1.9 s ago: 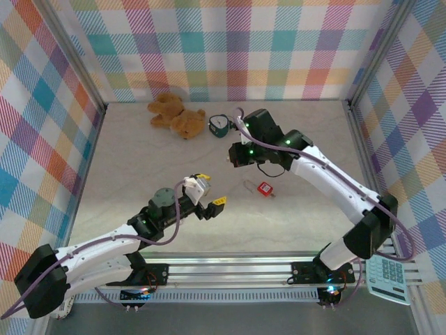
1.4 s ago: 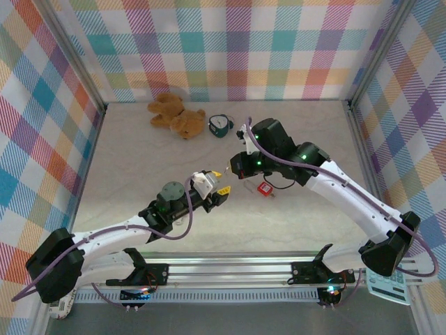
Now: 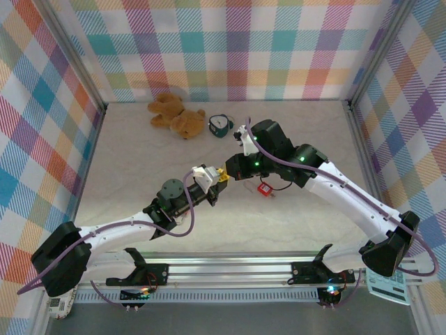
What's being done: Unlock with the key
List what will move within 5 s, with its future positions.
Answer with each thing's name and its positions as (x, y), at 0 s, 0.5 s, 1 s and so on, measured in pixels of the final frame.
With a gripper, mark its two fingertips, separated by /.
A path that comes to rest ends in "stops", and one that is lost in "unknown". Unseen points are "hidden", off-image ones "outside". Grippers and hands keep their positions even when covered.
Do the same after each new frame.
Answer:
small metal keys on a ring: (224, 173) (226, 178) (227, 183) (230, 186) (228, 185) (229, 183) (230, 181) (236, 178) (242, 177) (247, 181) (248, 182)
robot's left gripper: (229, 172)/(229, 173) (229, 176)/(229, 176) (228, 181)/(229, 182) (233, 187)/(233, 188) (235, 189)/(235, 189) (235, 190)/(235, 191) (235, 185)/(236, 191) (210, 173)/(219, 184) (176, 176)/(182, 177) (174, 195)/(189, 199) (174, 204)/(189, 209)
robot's right gripper: (225, 169)/(226, 169) (229, 171)/(230, 171) (231, 176)/(232, 175) (236, 174)/(242, 170) (228, 180)/(231, 174) (226, 181)/(227, 179) (227, 179)/(227, 179) (237, 168)/(237, 168) (243, 168)/(243, 168) (248, 172)/(248, 172) (248, 174)/(248, 173)

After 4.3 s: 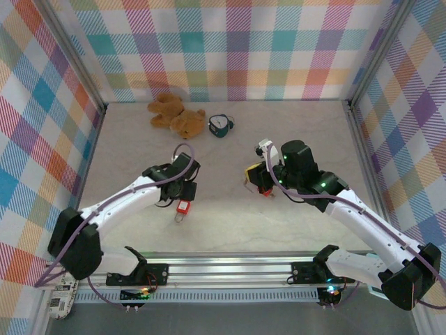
small metal keys on a ring: (246, 180) (248, 181) (248, 182) (247, 182) (246, 183) (245, 183) (245, 183) (244, 183) (237, 181) (231, 179) (224, 179)
red padlock with steel shackle: (182, 211) (182, 211) (182, 211) (182, 211) (182, 212) (183, 213) (183, 213) (185, 211) (198, 199) (211, 188) (211, 187)
robot's left gripper: (171, 187)/(188, 191) (175, 202)/(190, 207) (176, 208)/(188, 211) (176, 209)/(189, 212) (179, 210)/(189, 212) (178, 214)/(190, 216) (178, 215)/(189, 216) (180, 214)/(188, 216) (196, 190)/(204, 193) (208, 188)/(216, 195) (209, 187)/(217, 194)
robot's right gripper: (247, 171)/(247, 171) (248, 174)/(249, 173) (248, 174)/(248, 174) (247, 175)/(247, 175) (246, 175)/(246, 175) (246, 175)/(246, 175) (245, 175)/(245, 175) (245, 176)/(246, 176) (243, 175)/(243, 174) (232, 170)/(232, 169) (223, 169)/(224, 169)

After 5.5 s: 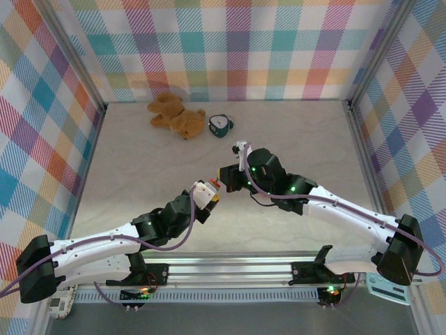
small metal keys on a ring: (217, 179) (214, 181) (212, 181) (210, 181) (210, 182) (209, 184) (209, 185) (211, 184) (215, 183) (218, 182) (223, 188)
robot's left gripper: (208, 187)/(215, 194) (205, 189)/(213, 195) (202, 189)/(210, 195) (200, 188)/(208, 194) (200, 188)/(207, 195) (201, 191)/(209, 198) (200, 188)/(208, 194) (202, 187)/(209, 194) (202, 178)/(210, 185) (198, 169)/(203, 177) (207, 180)/(208, 186)
robot's right gripper: (219, 172)/(219, 171) (215, 174)/(215, 174) (213, 175)/(213, 175) (211, 176)/(211, 176) (210, 177)/(211, 177) (210, 182)/(211, 182) (207, 182)/(208, 182) (214, 188)/(219, 186) (238, 172)/(246, 170) (249, 170)/(258, 169) (237, 177)/(245, 175)

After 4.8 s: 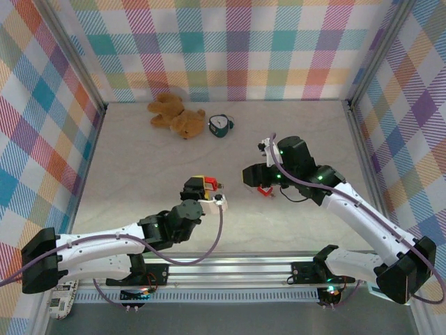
small metal keys on a ring: (221, 186) (227, 192) (226, 193) (227, 193) (227, 194) (227, 195) stops
robot's right gripper: (242, 175)/(250, 173) (230, 182)/(237, 180) (225, 187)/(232, 183) (223, 186)/(231, 182) (225, 185)/(233, 180) (226, 191)/(234, 186) (224, 189)/(232, 184) (224, 191)/(232, 186) (224, 188)/(232, 183) (221, 192)/(229, 186) (222, 192)/(230, 186)

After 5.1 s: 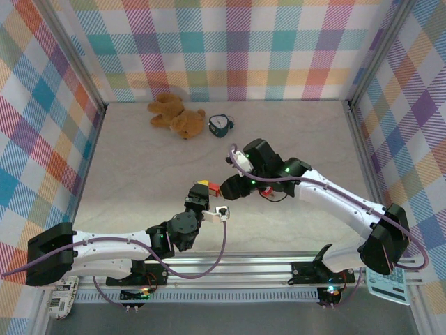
small metal keys on a ring: (224, 195) (226, 196) (235, 190) (245, 184) (243, 183) (242, 179) (241, 180) (240, 181) (241, 183) (242, 185) (241, 187)
red padlock with steel shackle: (209, 188) (210, 188) (221, 183) (231, 177) (230, 176) (229, 173) (227, 174) (227, 176) (227, 178) (227, 181) (226, 184)
robot's left gripper: (206, 182)/(207, 188) (207, 182)/(208, 187) (215, 178)/(215, 183) (227, 171)/(227, 176) (227, 169)/(227, 174) (227, 167)/(228, 172) (227, 167)/(228, 171) (218, 171)/(221, 180) (189, 165)/(198, 177) (212, 174)/(218, 190) (219, 184)/(220, 185)
robot's right gripper: (222, 191)/(231, 186) (226, 186)/(235, 183) (235, 168)/(246, 175) (234, 173)/(239, 182) (233, 171)/(236, 179) (233, 172)/(236, 179) (232, 171)/(233, 176) (232, 170)/(234, 175) (235, 172)/(238, 176) (235, 180)/(238, 183) (235, 183)/(238, 186)

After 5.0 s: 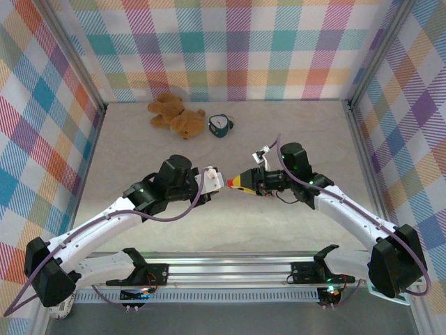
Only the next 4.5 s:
robot's left gripper: (219, 184)/(220, 185) (216, 184)/(217, 184) (205, 176)/(210, 194) (225, 172)/(229, 192) (230, 177)/(232, 191) (230, 182)/(231, 190) (229, 185)/(230, 190) (225, 185)/(226, 189) (221, 179)/(222, 184) (223, 176)/(223, 180)
robot's right gripper: (235, 183)/(238, 186) (235, 183)/(238, 185) (236, 182)/(239, 184) (234, 185)/(237, 187) (233, 186)/(236, 188) (232, 186)/(235, 188) (231, 187)/(235, 189) (232, 177)/(240, 182) (236, 175)/(245, 187) (226, 175)/(232, 185)

